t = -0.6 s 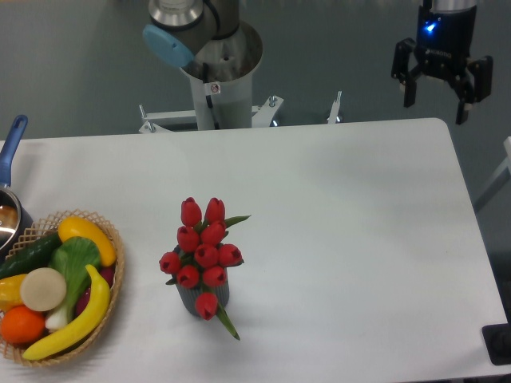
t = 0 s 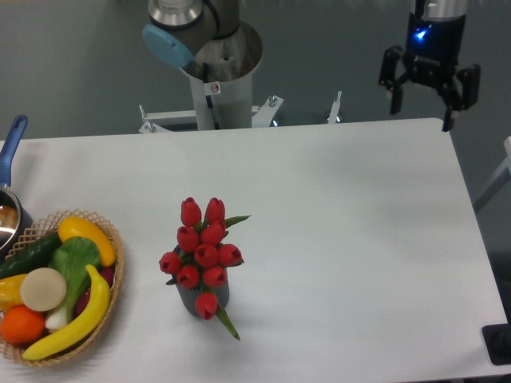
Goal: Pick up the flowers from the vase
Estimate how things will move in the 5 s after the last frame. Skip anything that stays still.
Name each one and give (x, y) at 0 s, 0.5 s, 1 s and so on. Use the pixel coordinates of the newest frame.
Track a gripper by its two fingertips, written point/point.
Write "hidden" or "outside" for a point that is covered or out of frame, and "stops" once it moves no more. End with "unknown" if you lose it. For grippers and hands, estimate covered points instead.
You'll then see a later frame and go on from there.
red tulip bouquet: (204, 257) (204, 257) (204, 257) (204, 257) (204, 257) (204, 257) (204, 257) (204, 257) (199, 263) (200, 263) (219, 250)
gripper: (447, 127)/(398, 112) (403, 153)/(350, 142) (341, 185)/(292, 164) (287, 235)/(247, 205) (253, 252)/(216, 217) (241, 270)/(207, 232) (227, 280)/(194, 240) (217, 284)/(186, 244) (204, 280)/(186, 257) (206, 275)/(191, 256) (202, 265)/(188, 248)

